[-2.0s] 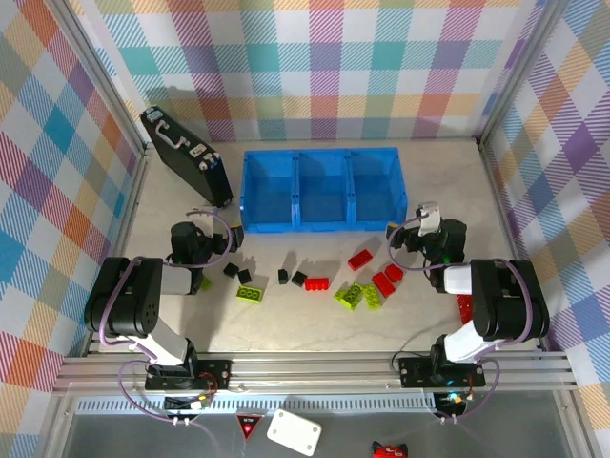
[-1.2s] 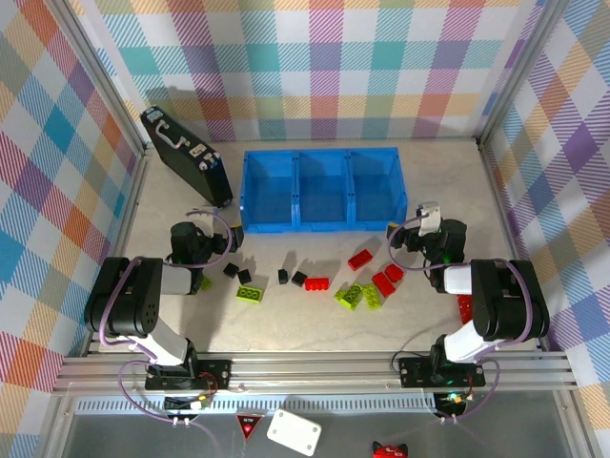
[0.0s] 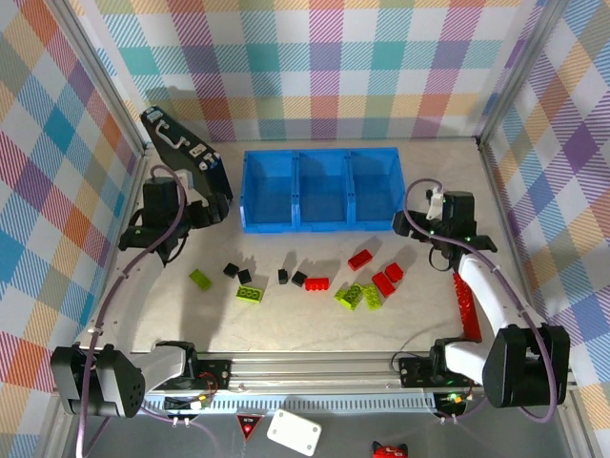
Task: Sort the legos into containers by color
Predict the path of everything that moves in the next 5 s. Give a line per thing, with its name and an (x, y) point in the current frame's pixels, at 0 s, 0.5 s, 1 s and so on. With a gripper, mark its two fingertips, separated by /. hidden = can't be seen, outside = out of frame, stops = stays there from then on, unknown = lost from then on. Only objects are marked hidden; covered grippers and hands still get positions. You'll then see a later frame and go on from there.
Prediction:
small red lego brick: (394, 273) (394, 273) (394, 273) (395, 273) (400, 273) (403, 274) (402, 261) (390, 224) (379, 204) (370, 200) (370, 201)
robot's left gripper: (187, 210)/(221, 202) (201, 220)/(232, 216) (204, 222)/(234, 218) stops
robot's right gripper: (398, 219)/(422, 224) (383, 255)/(402, 258) (386, 266)/(405, 269) (386, 272)/(405, 275) (394, 271)/(410, 273) (398, 271)/(410, 272) (398, 264)/(410, 265) (389, 216)/(400, 217) (371, 193)/(381, 194) (366, 200)/(375, 199) (364, 200)/(378, 200)

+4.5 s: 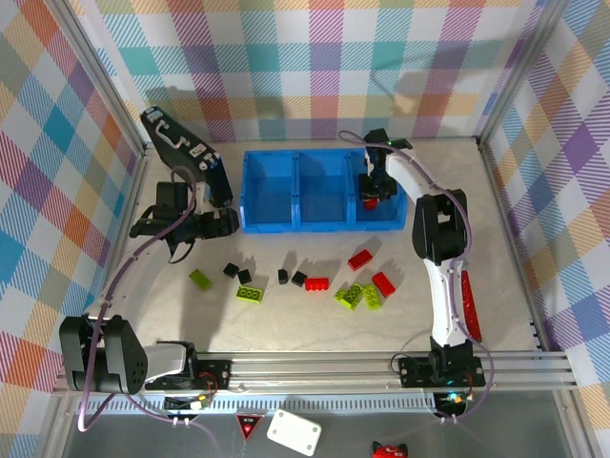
robot's left gripper: (203, 225)/(234, 221) (203, 225)/(234, 221) (196, 232)/(226, 226) (202, 249)/(228, 242) (211, 282)/(232, 277) (218, 284)/(236, 282) (220, 272)/(237, 270) (220, 267)/(233, 265) (220, 273)/(233, 271) (222, 271)/(231, 269) (236, 253)/(244, 252)
robot's right gripper: (366, 199)/(375, 199) (364, 200)/(378, 200) (372, 192)/(387, 192) (375, 218)/(391, 218) (374, 220)/(390, 221) (376, 221)/(392, 222) (378, 219)/(395, 220) (380, 220)/(397, 220) (381, 219)/(398, 220) (382, 217)/(399, 218) (381, 223)/(398, 224)

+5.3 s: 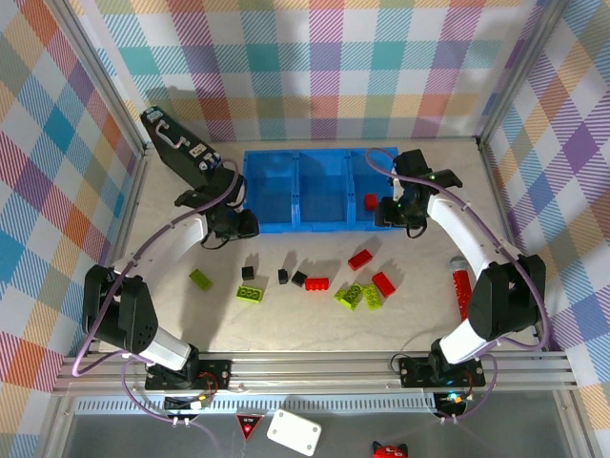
robot's left gripper: (245, 233)/(253, 232) (263, 210)/(271, 209) (273, 203)/(280, 203) (267, 210)/(275, 210) (265, 211)/(278, 210) (262, 189)/(276, 188) (243, 190)/(260, 190) (231, 207)/(248, 208) (234, 205)/(251, 207) stops
robot's right gripper: (381, 222)/(398, 223) (381, 221)/(398, 222) (382, 224)/(400, 225) (384, 224)/(402, 225) (385, 225)/(403, 226) (382, 238)/(400, 239) (382, 264)/(400, 265) (382, 274)/(400, 275) (378, 279)/(396, 279) (375, 286)/(394, 286) (377, 277)/(394, 276)

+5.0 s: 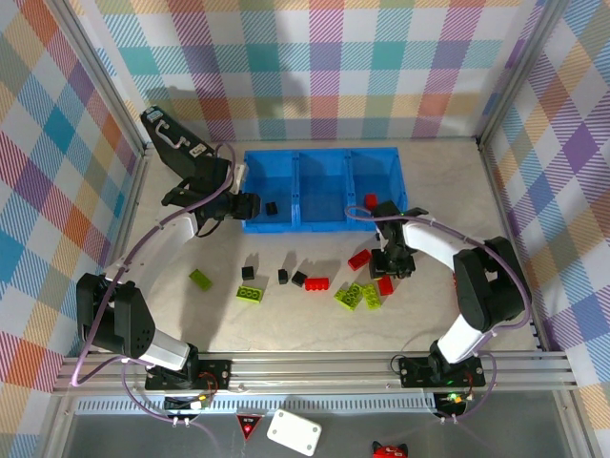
long red lego brick: (384, 283) (384, 283) (384, 283) (384, 283) (384, 271) (381, 223) (382, 199) (382, 202) stops
robot's left gripper: (237, 203)/(254, 205) (238, 203)/(255, 205) (239, 203)/(256, 205) (239, 203)/(256, 205) (239, 203)/(256, 205) (238, 202)/(255, 204) (238, 203)/(255, 205) (238, 203)/(255, 205) (236, 205)/(254, 207) (231, 232)/(248, 231) (233, 270)/(251, 267)
robot's right gripper: (377, 278)/(394, 277) (379, 274)/(393, 273) (376, 274)/(391, 274) (377, 275)/(388, 275) (380, 267)/(389, 266) (377, 214)/(387, 214) (379, 186)/(388, 185) (378, 195)/(387, 194) (374, 194)/(386, 194) (377, 195)/(391, 196) (379, 220)/(392, 221)

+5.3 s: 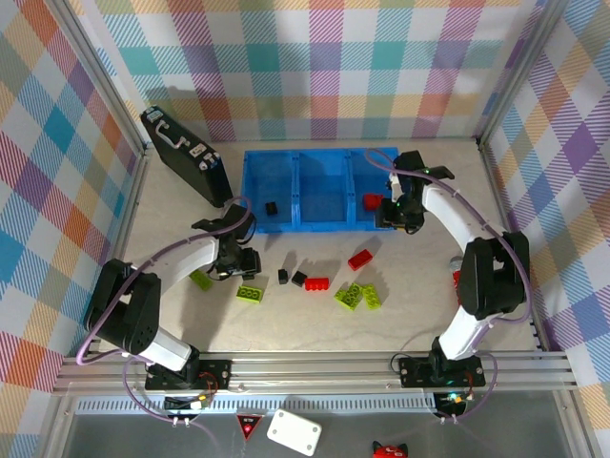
small black lego brick: (248, 273) (248, 273) hidden hidden hidden hidden hidden hidden (272, 191) stops
robot's left gripper: (235, 273)/(254, 270) (241, 277)/(255, 275) (244, 274)/(254, 273) (247, 263)/(256, 262) (260, 218)/(269, 218) (263, 193)/(271, 193) (265, 188)/(273, 187) (265, 190)/(276, 189) (266, 193)/(277, 192) (256, 188)/(267, 187) (239, 217)/(252, 216)
robot's right gripper: (380, 226)/(394, 227) (382, 226)/(396, 227) (382, 227)/(396, 228) (382, 227)/(396, 228) (383, 230)/(398, 231) (387, 235)/(401, 236) (388, 241)/(403, 243) (389, 240)/(403, 242) (389, 239)/(403, 241) (382, 245)/(396, 246) (371, 251)/(387, 251)

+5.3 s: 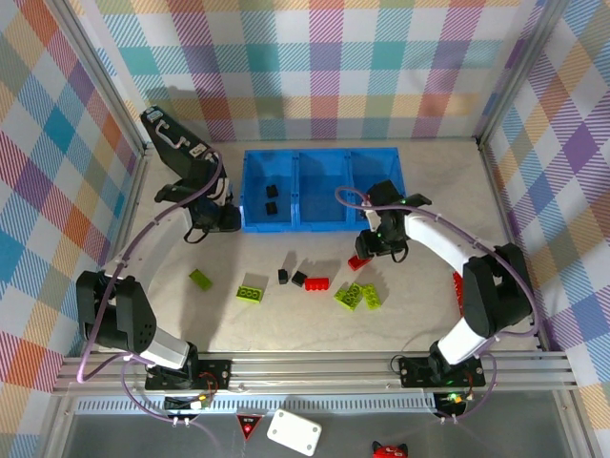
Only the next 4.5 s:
long red lego brick: (359, 260) (359, 260) (359, 260) (359, 260) (359, 260) (365, 244) (372, 225) (373, 213) (372, 203) (371, 192)
robot's right gripper: (363, 255)/(380, 251) (353, 261)/(376, 252) (347, 260)/(372, 249) (348, 265)/(371, 253) (350, 265)/(369, 255) (350, 261)/(368, 252) (363, 233)/(383, 230) (361, 194)/(380, 194) (364, 177)/(382, 179) (361, 187)/(379, 189)

